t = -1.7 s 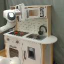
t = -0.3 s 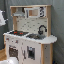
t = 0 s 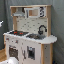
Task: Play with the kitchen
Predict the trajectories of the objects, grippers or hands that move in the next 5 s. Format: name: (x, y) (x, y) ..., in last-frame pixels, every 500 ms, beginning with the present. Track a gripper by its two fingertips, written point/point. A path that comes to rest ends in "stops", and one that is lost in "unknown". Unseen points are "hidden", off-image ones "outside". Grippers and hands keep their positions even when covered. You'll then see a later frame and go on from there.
white robot gripper: (0, 14)/(3, 22) outside outside outside outside outside outside outside outside (0, 42)/(3, 46) (1, 41)/(5, 47)

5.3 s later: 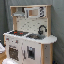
white robot gripper: (2, 41)/(6, 47) (2, 41)/(7, 46) (3, 40)/(8, 45) (3, 39)/(7, 44) (3, 38)/(7, 43) (3, 37)/(7, 42) (4, 37)/(8, 42) (6, 37)/(9, 43) (7, 38)/(9, 42) (7, 38)/(9, 41) (7, 38)/(9, 40)

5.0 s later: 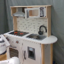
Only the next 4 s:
white robot gripper: (7, 38)/(9, 40) (7, 38)/(9, 40) (7, 38)/(9, 40) (7, 38)/(9, 40) (7, 39)/(9, 39) (6, 39)/(9, 39) (6, 39)/(9, 39) (5, 39)/(9, 40) (4, 39)/(9, 40)

